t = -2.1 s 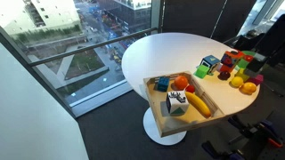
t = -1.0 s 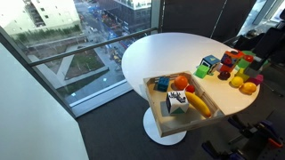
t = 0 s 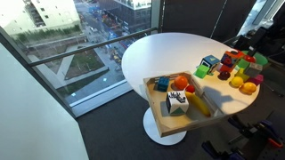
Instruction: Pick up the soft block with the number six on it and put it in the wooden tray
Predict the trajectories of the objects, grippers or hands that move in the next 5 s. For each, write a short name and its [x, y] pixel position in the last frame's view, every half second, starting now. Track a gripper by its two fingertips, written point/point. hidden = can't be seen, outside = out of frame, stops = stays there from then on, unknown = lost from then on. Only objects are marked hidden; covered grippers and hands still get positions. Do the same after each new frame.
gripper: [273, 52]/[251, 56] [267, 48]/[246, 51] [264, 46]/[242, 49] [264, 46]/[242, 49] [264, 47]/[243, 50] [263, 48]/[242, 50] [256, 47]/[236, 49] [248, 48]/[230, 48] [244, 50]/[227, 52] [244, 50]/[228, 53] [246, 51]/[230, 53]

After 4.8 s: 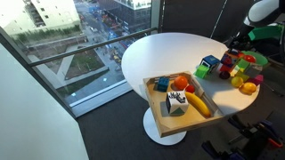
red multicolored soft block: [232, 60] [232, 60] [231, 60] [230, 61] [230, 59] [227, 52] [218, 52] [208, 57] [200, 64] [197, 76] [198, 83]
gripper: [246, 51]/[229, 53] [245, 52]/[229, 54] [242, 53]/[227, 55] [239, 55]/[230, 56] [237, 53]/[232, 54] [233, 47]/[228, 47] [223, 48]/[218, 49] [213, 50]/[208, 52] [205, 58]/[200, 60] [200, 69]/[196, 72] [203, 75]/[196, 80]

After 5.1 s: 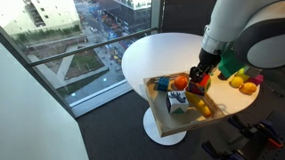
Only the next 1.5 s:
red multicolored soft block: [199, 84] [197, 93] [197, 98] [197, 99]
gripper: [205, 75]/[195, 81] [208, 74]/[193, 83] [210, 77]/[194, 85] [210, 79]/[193, 87]

